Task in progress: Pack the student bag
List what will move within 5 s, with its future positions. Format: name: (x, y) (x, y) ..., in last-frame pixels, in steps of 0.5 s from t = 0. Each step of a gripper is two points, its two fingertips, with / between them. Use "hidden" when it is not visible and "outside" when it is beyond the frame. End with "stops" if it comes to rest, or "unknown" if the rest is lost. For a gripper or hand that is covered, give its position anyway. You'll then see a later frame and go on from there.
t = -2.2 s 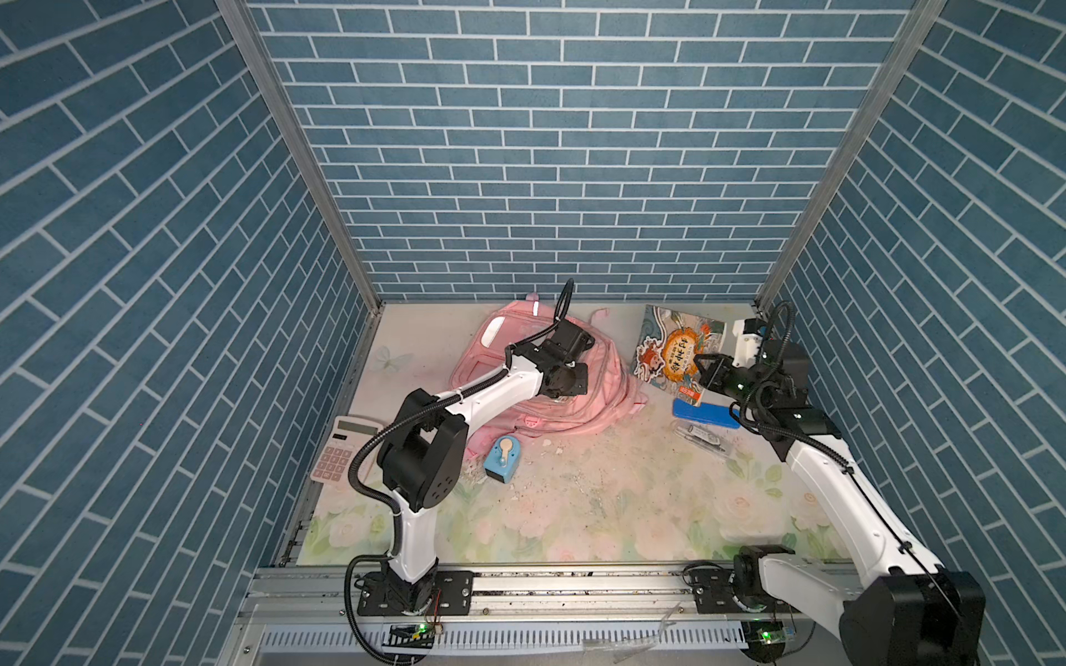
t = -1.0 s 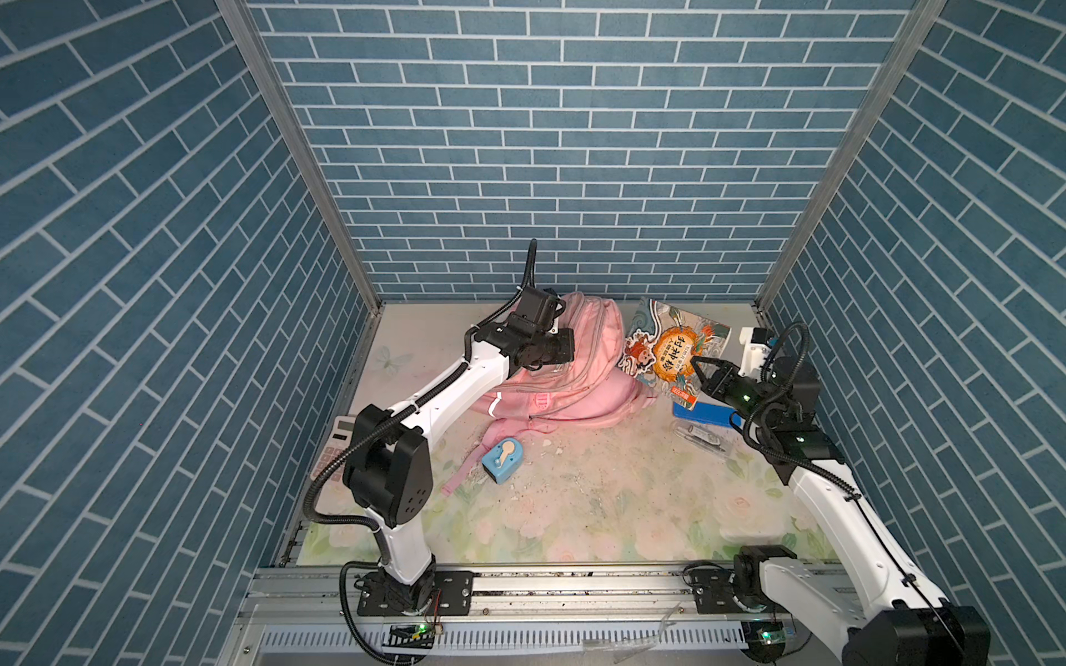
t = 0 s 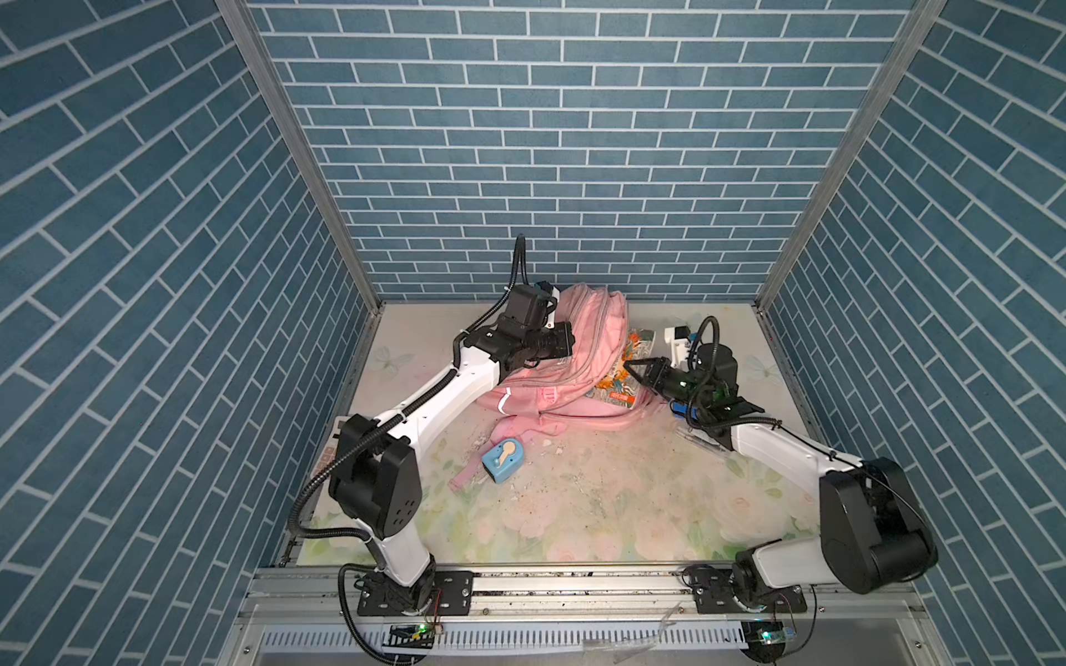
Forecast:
colorful illustrated book: (615, 368) (595, 369) (584, 372) (583, 375) (583, 373) hidden hidden hidden hidden hidden hidden
robot's left gripper: (573, 339)/(575, 339) (575, 342)/(576, 342) (571, 342)/(572, 341) (570, 339)/(571, 338) (572, 339)/(591, 338) (530, 357)/(549, 375) (518, 403)/(525, 425) (524, 408)/(531, 428) (531, 413)/(531, 414) (548, 407)/(549, 407) (559, 407)/(559, 407)
robot's right gripper: (625, 364)/(626, 365) (593, 369)/(594, 370) (594, 361)/(609, 375) (658, 344)/(674, 359) (662, 352)/(678, 365) (639, 389)/(657, 398) (618, 410)/(633, 417) (613, 407)/(626, 414) (612, 398)/(624, 403) (612, 392)/(625, 386) (583, 437)/(593, 422)

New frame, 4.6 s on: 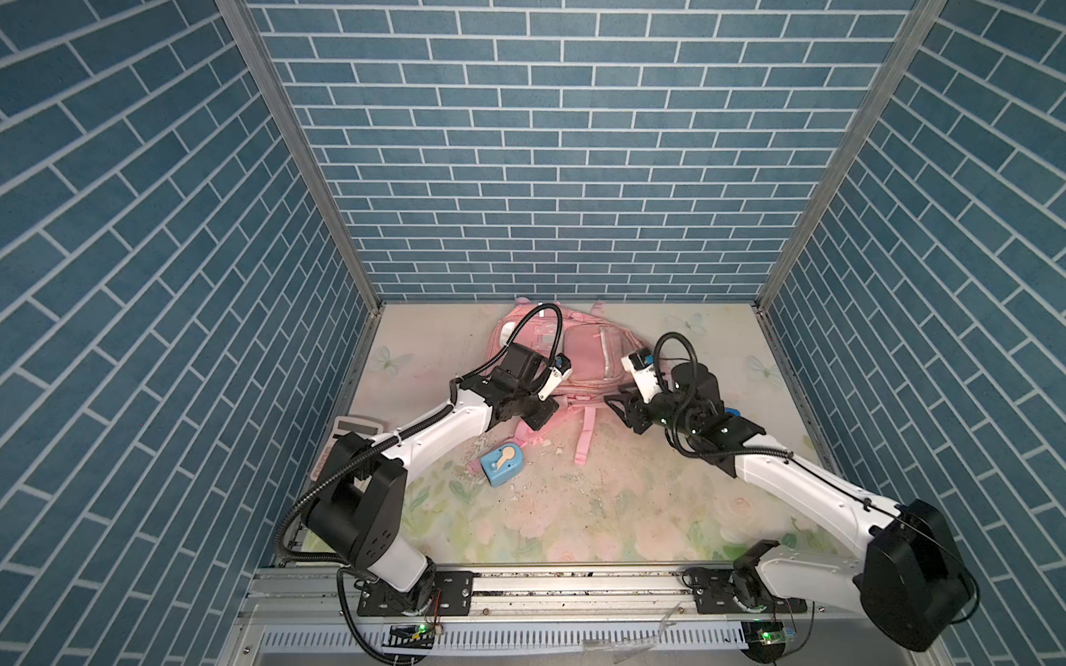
robot's left gripper: (551, 405)/(552, 406) (562, 406)/(562, 406) (570, 407)/(571, 407) stops
robot's right gripper: (607, 398)/(619, 388) (583, 431)/(593, 418) (581, 416)/(593, 405) (590, 412)/(600, 404) (583, 408)/(596, 400) (585, 406)/(593, 402) (589, 408)/(598, 403) (593, 409)/(598, 406) (594, 408)/(596, 407) (589, 406)/(595, 403) (599, 404)/(601, 403)

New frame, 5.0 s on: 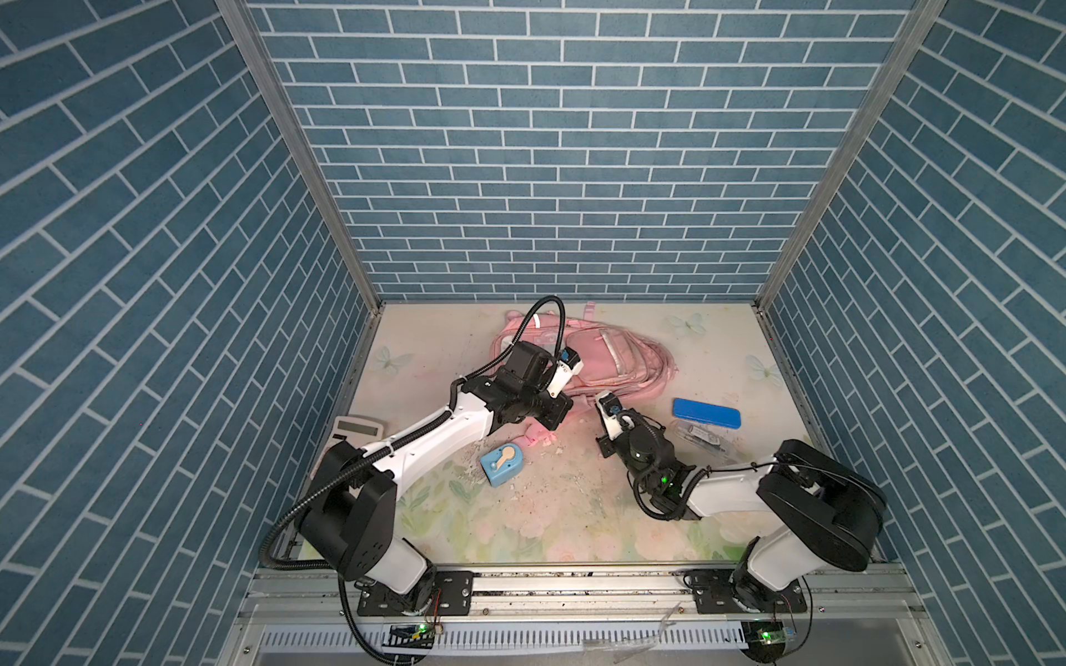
pink backpack: (583, 360) (578, 359) (576, 359) (570, 364) (561, 367) stops
robot's left gripper: (570, 406)/(571, 406) (550, 399)/(550, 400) (524, 390)/(533, 395) (526, 407)/(544, 400) (543, 427)/(555, 410) (557, 441)/(566, 422) (558, 448)/(569, 428) (561, 449)/(572, 430) (557, 448)/(568, 429) (564, 427)/(565, 426) (552, 416)/(553, 415)
robot's right gripper: (599, 404)/(601, 403) (635, 401)/(636, 400) (614, 413)/(615, 412) (606, 423)/(607, 422) (597, 438)/(598, 436) (596, 439)/(597, 438) (598, 437)/(599, 436) (598, 436)/(599, 435) (596, 443)/(597, 442) (600, 443)/(601, 442) (626, 421)/(628, 420)

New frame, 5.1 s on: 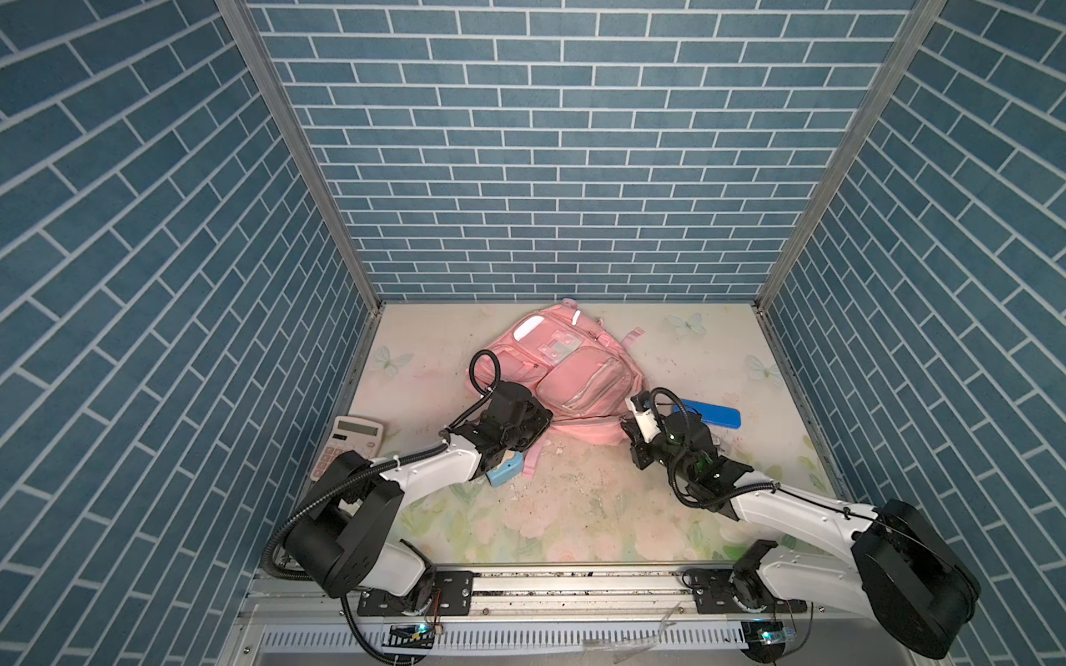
robot's left gripper: (548, 415)/(549, 414) (535, 399)/(542, 396) (561, 397)/(576, 407) (580, 414)/(587, 432) (590, 420)/(596, 442) (596, 422)/(601, 444) (593, 434)/(593, 435) (575, 432)/(575, 433) (561, 433)/(561, 434) (539, 401)/(547, 418) (544, 399)/(564, 399)

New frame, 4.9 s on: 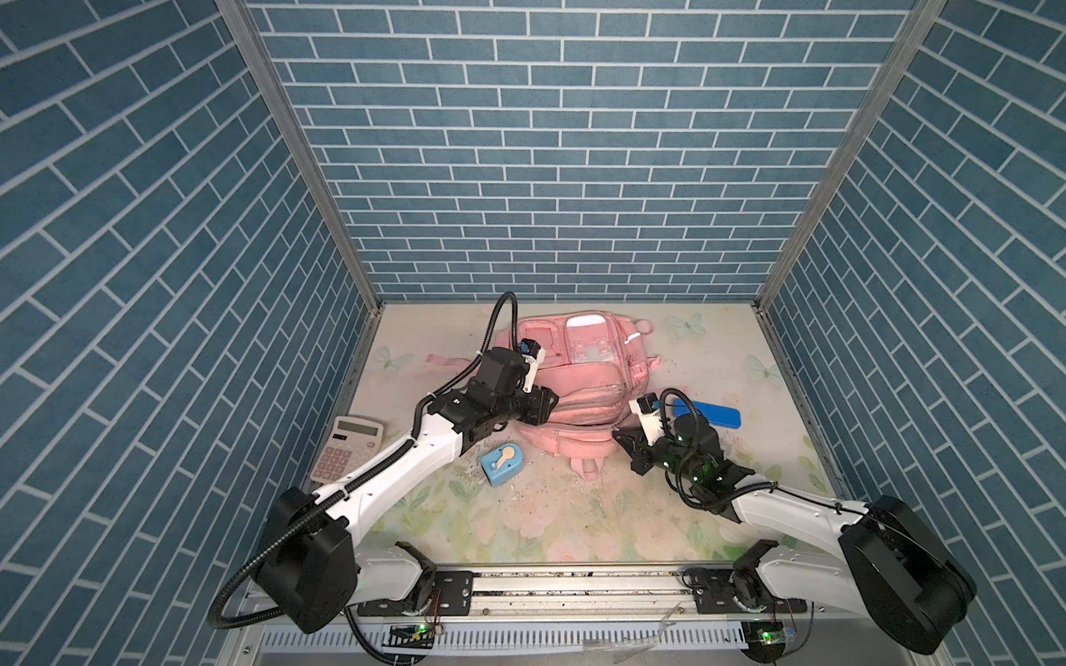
robot's left gripper: (538, 395)/(558, 401) (567, 431)/(585, 420) (582, 410)/(597, 427) (586, 426)/(593, 448) (589, 439)/(590, 440) (563, 431)/(563, 432) (576, 428)/(581, 452) (598, 424)/(606, 445) (594, 433)/(594, 435) stops
robot's right gripper: (613, 434)/(615, 433) (601, 447)/(602, 445) (601, 446)/(602, 445) (602, 445)/(603, 444) (607, 440)/(609, 439) (633, 423)/(634, 423) (625, 424)/(626, 423) (626, 427)/(627, 426) (630, 418)/(632, 417) (636, 406)/(637, 406) (641, 400)/(649, 398)

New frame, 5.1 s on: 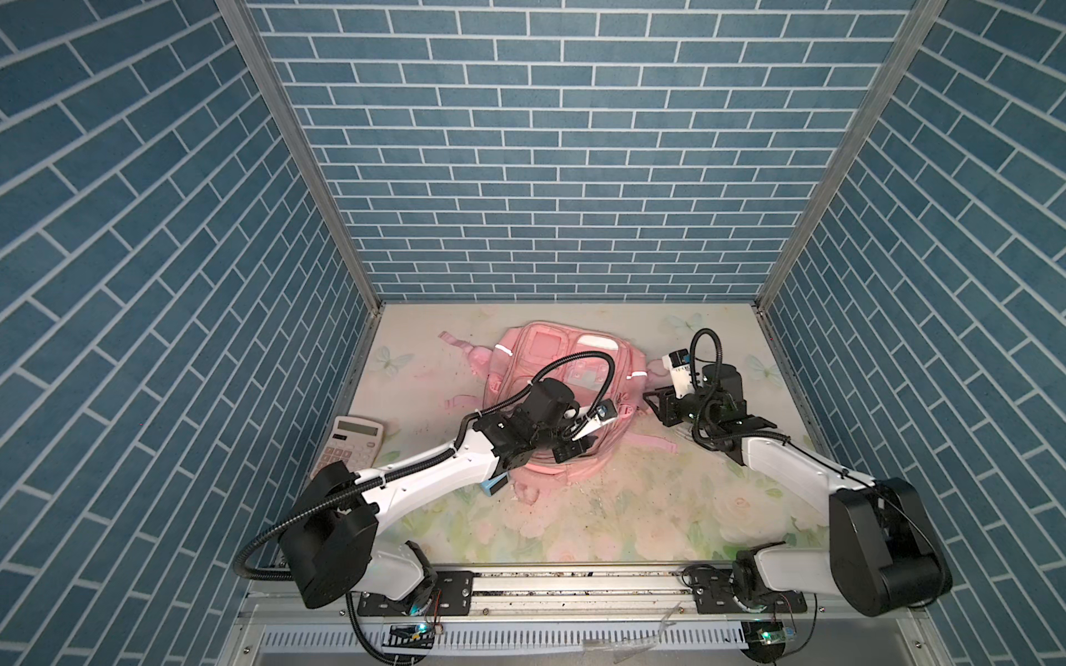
robot's left gripper: (589, 420)/(596, 439) (555, 400)/(562, 424) (569, 425)/(572, 451) (574, 432)/(575, 433) (571, 413)/(571, 415) (562, 393)/(563, 395) stops
robot's right gripper: (644, 396)/(654, 393) (647, 394)/(661, 388) (638, 396)/(651, 390) (636, 398)/(649, 393) (619, 383)/(632, 375) (621, 394)/(634, 384) (622, 399)/(636, 387) (617, 400)/(626, 388) (613, 399)/(621, 388) (608, 397)/(611, 389) (620, 397)/(624, 389)

